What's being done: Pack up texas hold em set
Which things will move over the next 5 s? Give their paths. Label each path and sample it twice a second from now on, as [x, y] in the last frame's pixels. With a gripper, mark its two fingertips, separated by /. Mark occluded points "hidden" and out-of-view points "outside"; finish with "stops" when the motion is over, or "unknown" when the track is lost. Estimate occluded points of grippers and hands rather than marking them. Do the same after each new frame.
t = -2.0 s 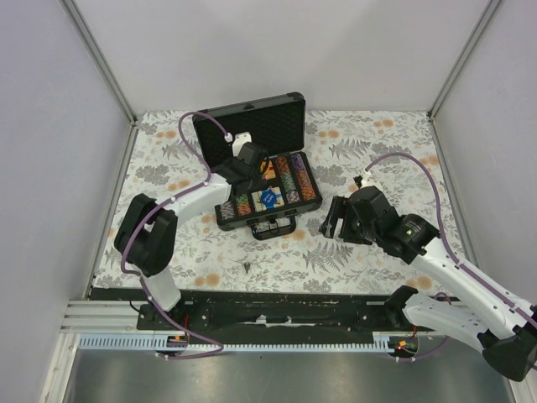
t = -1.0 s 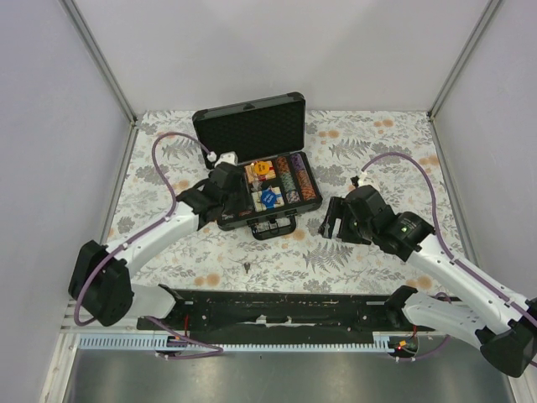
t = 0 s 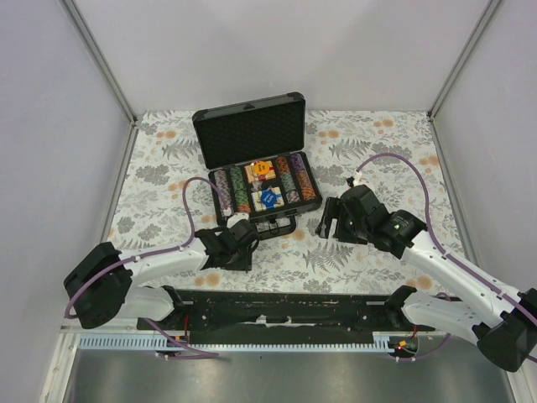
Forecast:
small metal key: [247, 267] [247, 268] [254, 239] [262, 210] [268, 184] hidden hidden [267, 182] stops
robot's left gripper: [237, 265]/[249, 265] [246, 263]/[246, 263] [252, 242]/[252, 242] [267, 191]/[267, 191] [263, 173]/[263, 173] [266, 172]/[266, 172] [261, 173]/[269, 171] [248, 139]/[267, 141] [235, 112]/[258, 127] [232, 104]/[249, 120] [237, 112]/[246, 119]

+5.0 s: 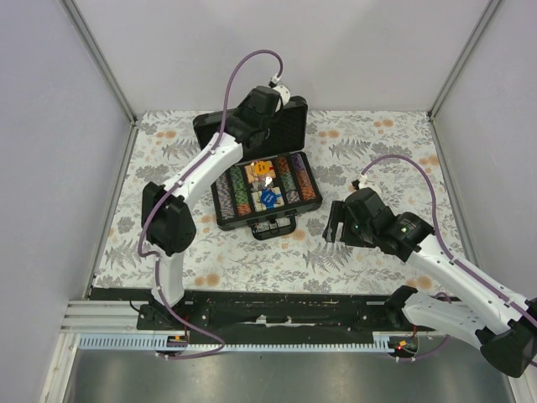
black poker case: [258, 166] [259, 172] [262, 174] stops
robot's left gripper: [237, 113]/[246, 120] [244, 133]/[254, 137] [263, 182]/[273, 186] [264, 214]/[273, 217] [239, 176]/[252, 177] [229, 189]/[239, 189] [230, 190]/[236, 189] stops
robot's right gripper: [324, 235]/[350, 238] [323, 233]/[349, 237] [323, 233]/[348, 236] [318, 232]/[343, 236] [293, 229]/[313, 232] [268, 220]/[285, 224] [262, 220]/[276, 223] [265, 215]/[273, 217] [264, 210]/[272, 211] [260, 201]/[270, 203] [264, 201]/[276, 203]

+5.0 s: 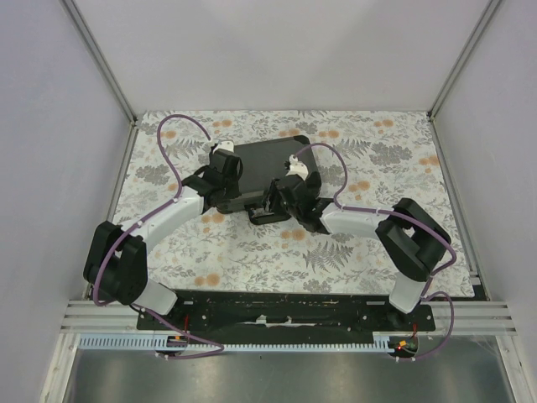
robot's left gripper: [230, 189]/[235, 189] [228, 180]/[240, 180] [225, 144]/[248, 143] [220, 136]/[239, 134] [216, 147]/[235, 144] [228, 152]/[235, 150] [235, 180]/[235, 180] stops
robot's right gripper: [264, 201]/[275, 203] [270, 196]/[289, 197] [286, 192]/[310, 195] [289, 197]/[309, 198] [274, 203]/[281, 202] [273, 209]/[274, 209] [272, 210]/[272, 210] [271, 210]/[271, 210] [267, 210]/[267, 210] [268, 207]/[271, 206] [272, 206]/[272, 205]

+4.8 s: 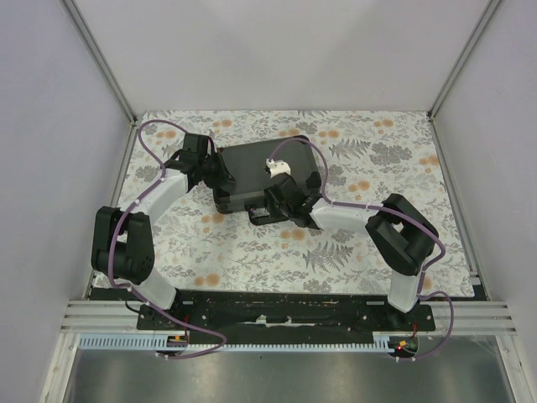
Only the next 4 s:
robot's left gripper: [233, 182]/[233, 182] [233, 182]/[233, 182] [233, 182]/[233, 182] [233, 182]/[233, 182] [233, 182]/[233, 182] [232, 181]/[232, 181] [214, 184]/[232, 177] [187, 207]/[210, 199] [162, 224]/[188, 216]
robot's right gripper: [271, 206]/[273, 205] [271, 207]/[271, 207] [270, 210]/[270, 210] [271, 209]/[271, 209] [271, 209]/[271, 209] [278, 202]/[279, 202] [308, 176]/[330, 177] [377, 196]/[410, 206] [425, 209]/[460, 222]

